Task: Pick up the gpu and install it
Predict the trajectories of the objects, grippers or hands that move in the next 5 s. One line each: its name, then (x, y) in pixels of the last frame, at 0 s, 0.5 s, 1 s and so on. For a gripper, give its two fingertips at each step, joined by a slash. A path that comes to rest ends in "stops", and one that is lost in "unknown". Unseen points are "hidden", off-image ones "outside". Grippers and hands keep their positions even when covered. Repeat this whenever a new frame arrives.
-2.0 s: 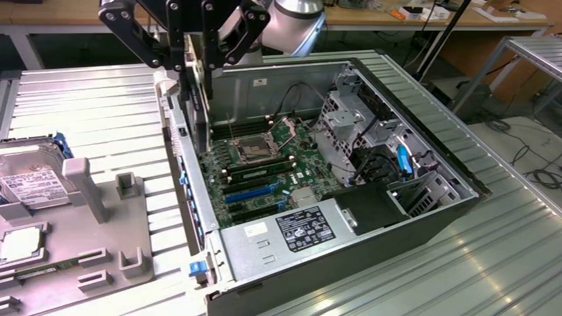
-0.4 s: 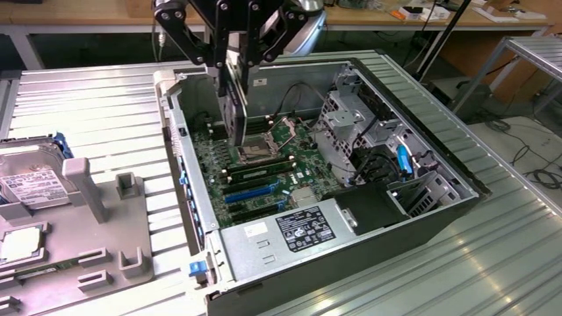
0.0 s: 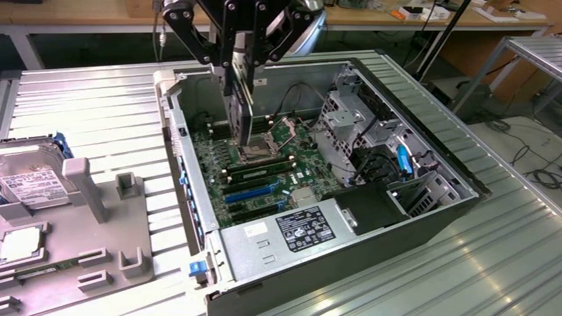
graphics card: (239, 96) (248, 94) (259, 93) (268, 92) (275, 92) stops
gripper: (246, 87)/(231, 88) (254, 86)/(240, 87) (263, 85)/(249, 86) (271, 84)/(257, 85) (279, 83)/(266, 84) (288, 82)/(274, 83) stops

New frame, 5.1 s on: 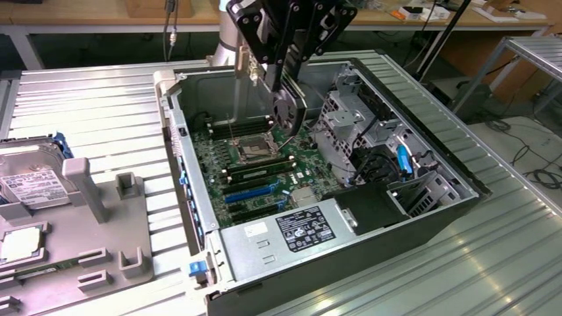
graphics card: (278, 90) (276, 90) (273, 88) (271, 87) (268, 86) (266, 85) (263, 85) (261, 84) stops

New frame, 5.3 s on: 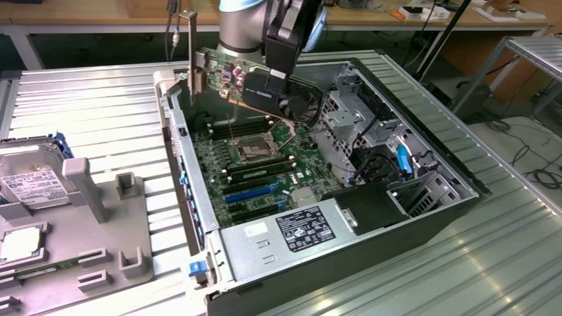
graphics card: (256, 85) (255, 86) (255, 87) (255, 88) (255, 89) (255, 91) (256, 92) (256, 94) (257, 96) (258, 97) (261, 98)
gripper: (279, 80)/(275, 88) (279, 80)/(276, 88) (279, 80)/(277, 88) (279, 80)/(278, 89) (279, 80)/(280, 89) (279, 81)/(281, 90) (279, 81)/(282, 90) (280, 81)/(283, 90) (280, 82)/(285, 91) stops

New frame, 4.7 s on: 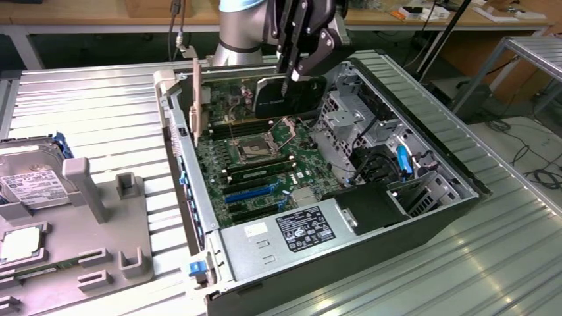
graphics card: (259, 97) (262, 98) (264, 98) (265, 98) (267, 99) (270, 100) (276, 100) (281, 100) (285, 99) (290, 98) (293, 98)
gripper: (281, 82)/(287, 91) (284, 82)/(290, 91) (288, 83)/(294, 92) (288, 83)/(294, 92) (288, 86)/(293, 94) (292, 86)/(297, 95) (296, 86)/(301, 95) (301, 86)/(306, 94) (304, 86)/(309, 94) (308, 86)/(313, 94) (311, 86)/(316, 93)

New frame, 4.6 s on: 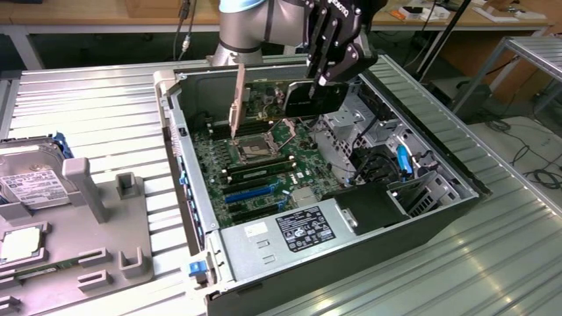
graphics card: (291, 98) (294, 98) (295, 98) (294, 101) (292, 103) (291, 106) (290, 108) (289, 111) stops
gripper: (309, 86)/(314, 94) (312, 85)/(317, 93) (313, 85)/(319, 93) (312, 87)/(317, 94) (310, 90)/(314, 98) (310, 91)/(315, 99) (309, 92)/(314, 100) (307, 95)/(311, 102) (305, 98)/(309, 105) stops

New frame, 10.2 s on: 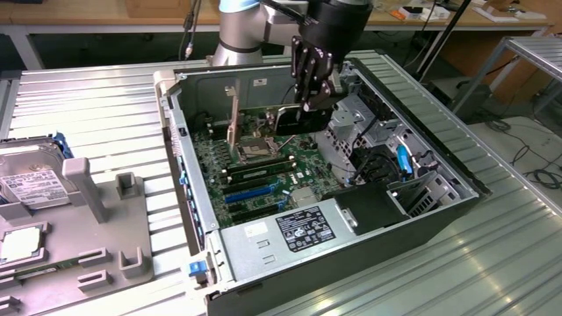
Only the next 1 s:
graphics card: (280, 122) (277, 127) (273, 132)
gripper: (297, 109)/(301, 117) (296, 114)/(300, 121) (291, 119)/(295, 127)

